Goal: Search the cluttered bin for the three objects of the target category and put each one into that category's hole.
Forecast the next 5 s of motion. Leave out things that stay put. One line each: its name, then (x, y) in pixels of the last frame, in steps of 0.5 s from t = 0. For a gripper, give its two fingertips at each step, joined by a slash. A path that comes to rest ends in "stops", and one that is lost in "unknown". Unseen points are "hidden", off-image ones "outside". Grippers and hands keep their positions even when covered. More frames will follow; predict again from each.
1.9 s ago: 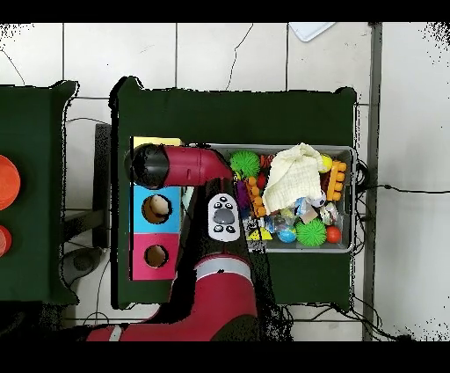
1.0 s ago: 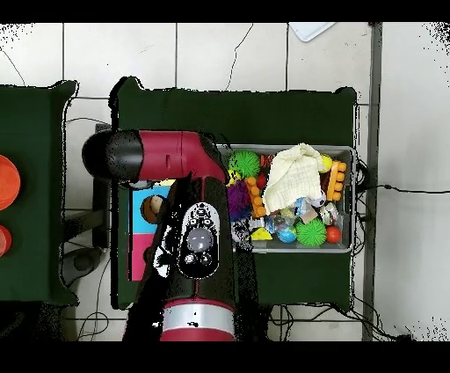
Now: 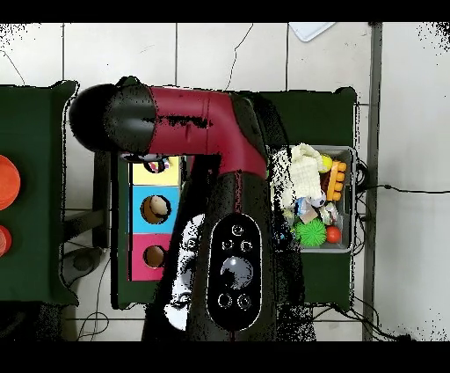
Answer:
gripper: (176, 123)/(176, 123) (196, 116)/(196, 116) (191, 123)/(191, 123) (185, 134)/(185, 134) (185, 133)/(185, 133) (171, 134)/(171, 134) (149, 138)/(149, 138) (153, 146)/(153, 146) (173, 147)/(173, 147) stops

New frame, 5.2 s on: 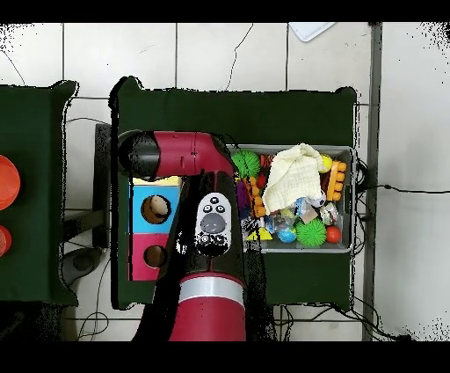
gripper: (173, 147)/(173, 147) (173, 156)/(173, 156) (172, 166)/(172, 166) (168, 166)/(168, 166) (167, 167)/(167, 167) (167, 166)/(167, 166) (162, 167)/(162, 167) (148, 170)/(148, 170) (148, 150)/(148, 150) (158, 148)/(158, 148) (159, 148)/(159, 148)

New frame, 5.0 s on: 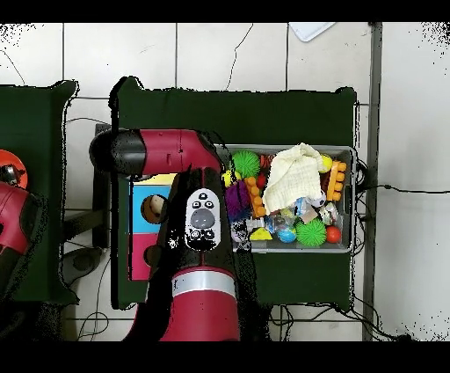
gripper: (158, 148)/(158, 148) (161, 152)/(161, 152) (167, 160)/(167, 160) (173, 157)/(173, 157) (175, 150)/(175, 150) (173, 151)/(173, 151) (164, 159)/(164, 159) (159, 159)/(159, 159) (162, 163)/(162, 163) stops

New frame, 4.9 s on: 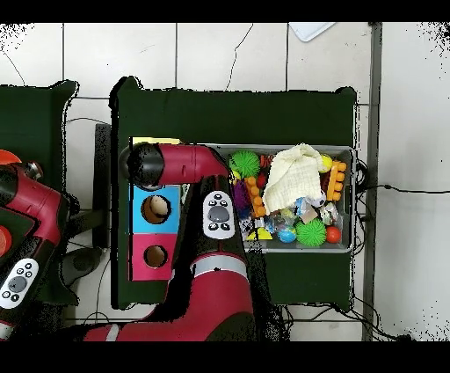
gripper: (165, 163)/(165, 163) (164, 165)/(164, 165) (153, 170)/(153, 170) (144, 169)/(144, 169) (168, 158)/(168, 158) (260, 136)/(260, 136) (286, 145)/(286, 145) (270, 151)/(270, 151) (268, 146)/(268, 146) (273, 140)/(273, 140) (273, 139)/(273, 139)

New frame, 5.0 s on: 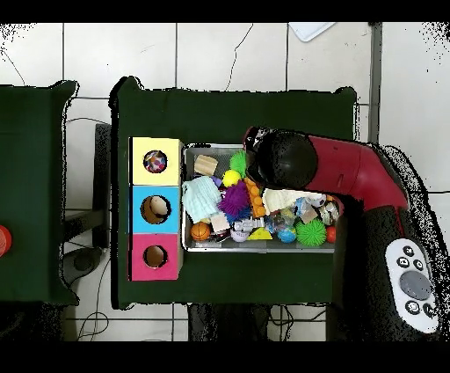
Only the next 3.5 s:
gripper: (273, 138)/(273, 138) (275, 135)/(275, 135) (276, 134)/(276, 134) (265, 130)/(265, 130) (266, 128)/(266, 128) (277, 127)/(277, 127) (294, 131)/(294, 131) (255, 132)/(255, 132)

